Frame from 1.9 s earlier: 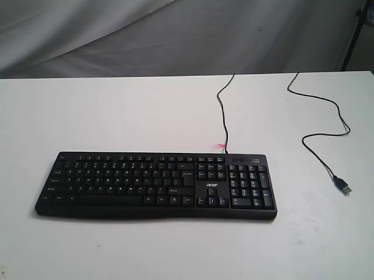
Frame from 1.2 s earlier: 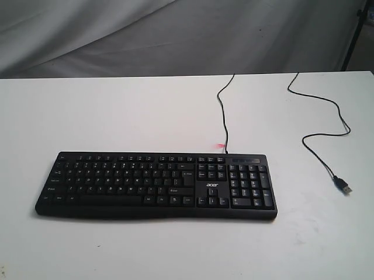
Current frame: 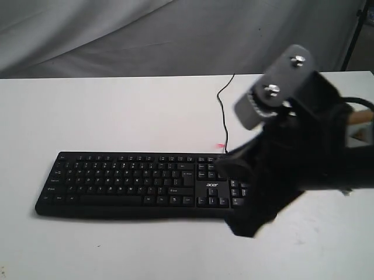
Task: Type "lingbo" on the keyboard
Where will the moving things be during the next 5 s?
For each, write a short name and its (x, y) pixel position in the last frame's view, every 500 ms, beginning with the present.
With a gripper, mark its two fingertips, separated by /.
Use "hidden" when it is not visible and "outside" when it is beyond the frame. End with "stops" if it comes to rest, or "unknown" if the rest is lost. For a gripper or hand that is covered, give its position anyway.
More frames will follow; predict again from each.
robot's right gripper: (222, 170)/(222, 170) (157, 163)/(157, 163) (132, 165)/(132, 165) (136, 174)/(136, 174) (143, 173)/(143, 173) (144, 174)/(144, 174) (145, 177)/(145, 177) (143, 175)/(143, 175) (132, 162)/(132, 162) (134, 169)/(134, 169) (134, 171)/(134, 171)

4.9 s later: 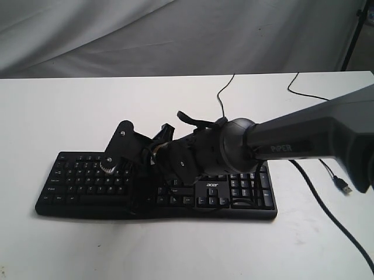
robot's right gripper: (134, 171)/(134, 171) (134, 171)/(134, 171) (126, 164)/(126, 164) (117, 179)/(117, 179) (115, 180)/(115, 180) (116, 186)/(116, 186) (117, 188)/(117, 188) (98, 171)/(98, 171) (101, 176)/(101, 176) (103, 181)/(103, 181) (100, 174)/(100, 174)

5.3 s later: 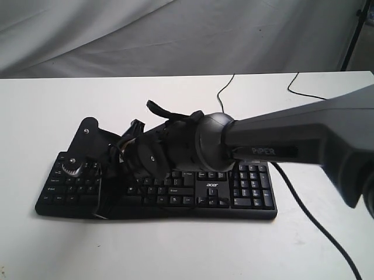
robot's right gripper: (103, 173)/(103, 173) (109, 172)/(109, 172) (108, 173)/(108, 173) (107, 181)/(107, 181) (106, 181)/(106, 181) (106, 177)/(106, 177) (141, 167)/(141, 167) (142, 170)/(142, 170) (142, 172)/(142, 172) (147, 144)/(147, 144) (244, 122)/(244, 122)

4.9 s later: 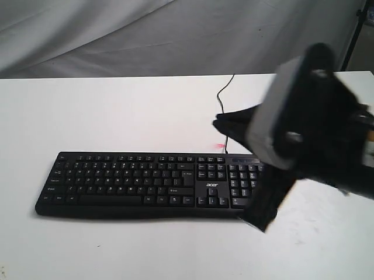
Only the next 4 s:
robot's right gripper: (219, 122)/(219, 122) (274, 131)/(274, 131) (303, 114)/(303, 114) outside outside outside outside stops

